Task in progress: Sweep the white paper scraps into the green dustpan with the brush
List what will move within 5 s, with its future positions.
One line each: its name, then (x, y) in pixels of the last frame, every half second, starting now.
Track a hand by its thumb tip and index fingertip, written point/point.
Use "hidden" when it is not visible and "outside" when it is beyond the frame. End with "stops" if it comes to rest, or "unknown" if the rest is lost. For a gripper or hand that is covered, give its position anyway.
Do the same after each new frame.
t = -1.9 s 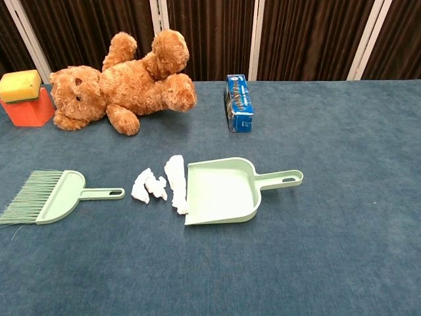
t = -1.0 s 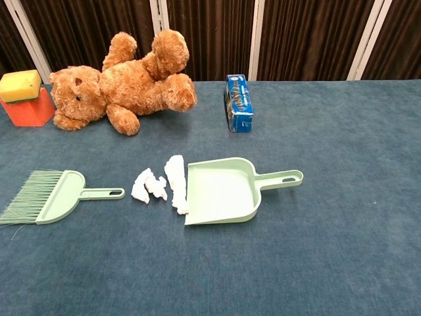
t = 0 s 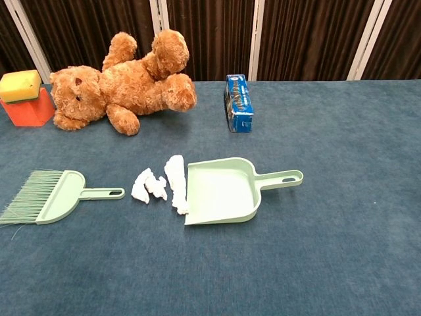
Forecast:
left robot hand: outside outside outside outside outside outside outside outside (51, 182)/(63, 162) (68, 192)/(78, 174) (90, 199)/(99, 183)
right robot hand: outside (419, 167)/(395, 115) (341, 186)/(324, 152) (305, 194)/(294, 166) (292, 195)/(282, 168) (285, 197)/(280, 176) (284, 192)/(280, 173) (284, 185)/(280, 168) (285, 188)/(282, 169) stops

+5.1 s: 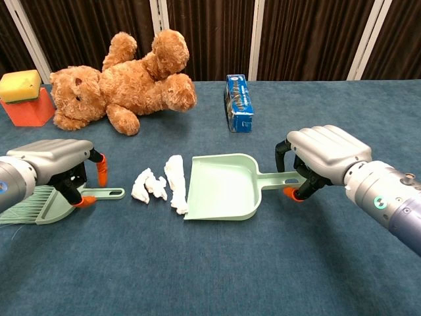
green dustpan: (230, 187) (231, 188) (234, 188) (232, 190) (231, 180) (232, 182) (233, 182) (237, 182) (238, 184) (241, 185) (241, 186)
green hand brush: (54, 196) (54, 196) (56, 195) (87, 179) (119, 174) (158, 168) (190, 158) (197, 133) (176, 128) (174, 146) (206, 155)
crumpled white paper scrap: (149, 186) (149, 186) (149, 186) (149, 186) (149, 186) (158, 186) (182, 183) (191, 184) (193, 184) (198, 185) (215, 186)
long white paper scrap: (176, 184) (176, 184) (178, 184) (178, 184) (178, 184) (178, 184) (182, 185) (183, 186) (183, 187) (187, 187) (203, 189)
left robot hand: (95, 199)/(103, 185) (93, 203)/(100, 188) (95, 200)/(101, 186) (116, 172)/(120, 156) (141, 163)/(145, 145) (179, 157)/(182, 138) (215, 147)/(216, 127) (214, 119)/(213, 96) (188, 115)/(188, 93) (186, 135)/(189, 116) (219, 145)/(219, 124)
right robot hand: (284, 190)/(281, 172) (286, 192)/(283, 174) (288, 193)/(284, 174) (287, 192)/(283, 173) (285, 182)/(282, 163) (286, 184)/(282, 165) (288, 183)/(284, 165) (291, 183)/(287, 165) (293, 184)/(288, 166) (295, 187)/(291, 169) (296, 188)/(291, 170)

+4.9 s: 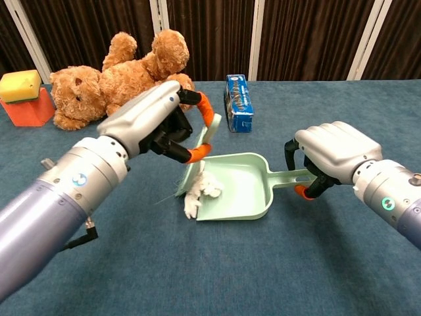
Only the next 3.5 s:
green dustpan: (241, 186) (241, 186) (246, 184) (250, 185) stops
green hand brush: (197, 158) (241, 145) (231, 118) (196, 94) (150, 91) (89, 135) (59, 175) (74, 189)
crumpled white paper scrap: (206, 186) (252, 188) (259, 187) (263, 188) stops
long white paper scrap: (193, 190) (241, 185) (243, 183) (248, 184) stops
left robot hand: (210, 147)/(210, 126) (253, 138)/(251, 115) (241, 106)/(244, 86) (201, 78)/(204, 58) (152, 77)/(158, 58) (89, 126)/(107, 104) (66, 160)/(110, 101) (82, 133)/(124, 51)
right robot hand: (296, 188)/(291, 171) (295, 186)/(291, 169) (301, 186)/(296, 168) (313, 177)/(295, 142) (329, 165)/(303, 119) (346, 154)/(320, 107) (356, 150)/(329, 100) (372, 136)/(345, 85)

